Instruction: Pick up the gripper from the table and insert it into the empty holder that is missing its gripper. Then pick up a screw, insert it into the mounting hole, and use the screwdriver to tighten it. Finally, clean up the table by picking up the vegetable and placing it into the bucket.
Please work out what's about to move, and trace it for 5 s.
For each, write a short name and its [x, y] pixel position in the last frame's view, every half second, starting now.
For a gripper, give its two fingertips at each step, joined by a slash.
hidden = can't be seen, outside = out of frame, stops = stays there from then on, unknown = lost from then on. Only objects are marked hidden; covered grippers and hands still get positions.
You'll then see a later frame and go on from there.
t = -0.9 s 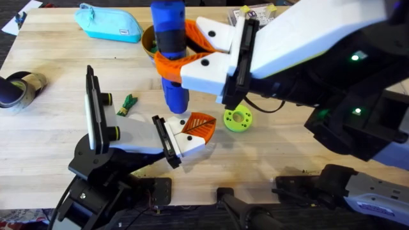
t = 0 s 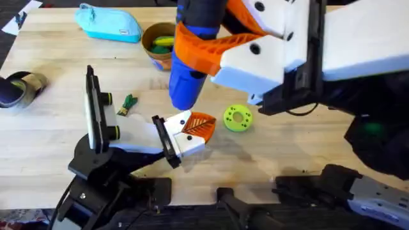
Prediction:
blue electric screwdriver: [197, 35] [197, 40] [183, 49] [181, 51] [179, 53] [178, 55] [178, 54] [178, 52] [179, 53] [179, 55] [178, 58]
right gripper: [177, 29]/[201, 0] [176, 36]/[199, 3] [165, 50]/[178, 19] [163, 51]/[175, 21] [162, 53]/[173, 24] [160, 54]/[171, 26] [160, 53]/[171, 24] [160, 52]/[171, 23] [161, 52]/[172, 23] [162, 54]/[172, 26] [161, 58]/[171, 30]

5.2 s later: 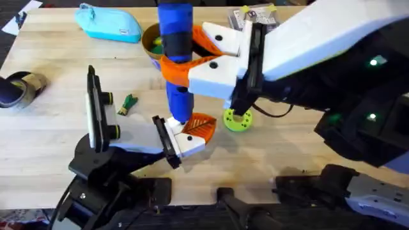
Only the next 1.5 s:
blue electric screwdriver: [178, 59] [183, 61] [163, 20] [208, 19]
right gripper: [160, 59]/[170, 31] [166, 64]/[179, 32] [135, 3]/[153, 0] [190, 0]/[203, 0]

